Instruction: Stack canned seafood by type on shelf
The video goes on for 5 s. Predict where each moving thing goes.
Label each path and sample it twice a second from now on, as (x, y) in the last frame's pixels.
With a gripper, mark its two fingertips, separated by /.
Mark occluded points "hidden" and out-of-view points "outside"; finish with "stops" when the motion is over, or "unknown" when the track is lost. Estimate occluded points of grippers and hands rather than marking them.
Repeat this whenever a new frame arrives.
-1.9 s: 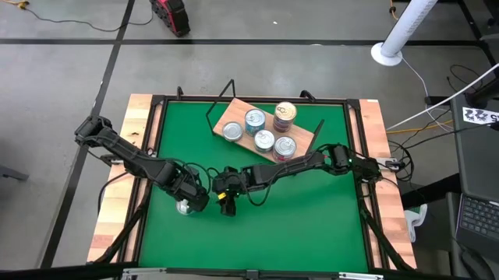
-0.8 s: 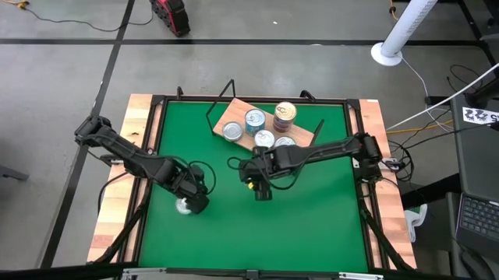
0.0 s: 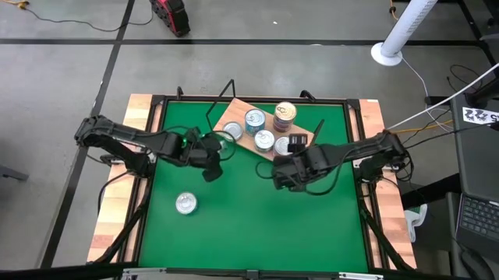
small silver can: (218, 143) (232, 133) (233, 129) stops
robot's left gripper: (214, 148)/(217, 155) (220, 129)/(222, 137) (233, 127)/(234, 134) (232, 124)/(232, 131) (232, 125)/(233, 132) (233, 125)/(234, 135) (230, 128)/(229, 139) (230, 129)/(230, 141) (233, 127)/(233, 139) (231, 129)/(232, 141) (216, 180)/(220, 193)
robot's right gripper: (288, 166)/(289, 152) (298, 168)/(300, 155) (280, 185)/(281, 172) (277, 187)/(277, 175) stops

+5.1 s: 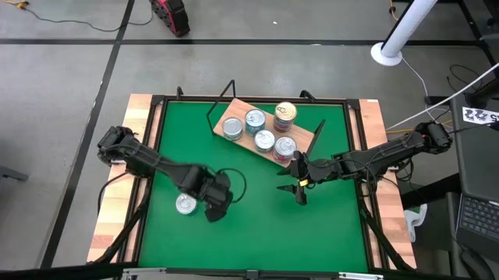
teal-labelled seafood can: (186, 204) hidden hidden (186, 204) (187, 201) (186, 196) (187, 191) (200, 189) hidden (243, 187) (248, 175)
robot's left gripper: (213, 187)/(217, 200) (195, 205)/(205, 213) (192, 208)/(202, 216) (191, 210)/(201, 218) (190, 208)/(196, 214) (189, 203)/(191, 205) (192, 199)/(192, 199) (203, 197)/(203, 197) (227, 196)/(227, 196) (243, 194)/(243, 194) (247, 181)/(247, 181)

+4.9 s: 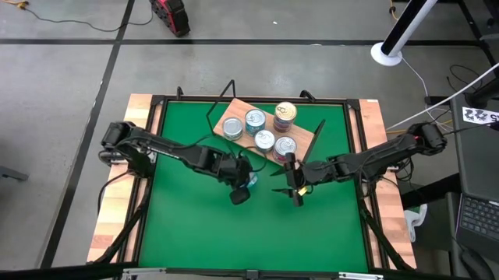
teal-labelled seafood can: (247, 178) (249, 160) (251, 144) (253, 129) (255, 116) stops
robot's left gripper: (247, 183)/(247, 183) (249, 167)/(249, 167) (251, 147)/(251, 147) (254, 125)/(254, 125) (254, 119)/(254, 119) (253, 118)/(253, 118) (253, 119)/(253, 119) (252, 121)/(252, 123) (250, 110)/(251, 115) (200, 101)/(200, 101) (190, 134)/(190, 134)
robot's right gripper: (272, 190)/(270, 176) (276, 186)/(274, 172) (277, 184)/(276, 170) (277, 184)/(276, 170) (277, 184)/(276, 170) (278, 184)/(276, 170) (278, 184)/(276, 170) (278, 185)/(276, 170) (281, 181)/(280, 166) (321, 157)/(320, 143) (329, 148)/(329, 147)

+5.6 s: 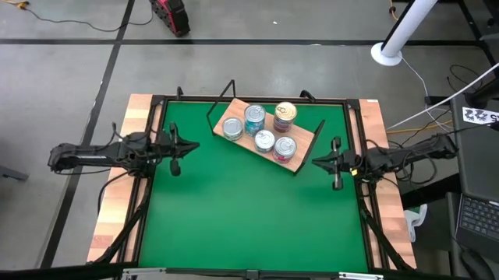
robot's right gripper: (312, 161)/(312, 160) (310, 164)/(310, 164) (316, 163)/(316, 162) (315, 164)/(315, 163) (315, 167)/(315, 167) (316, 169)/(316, 168) (315, 169)/(315, 169) stops

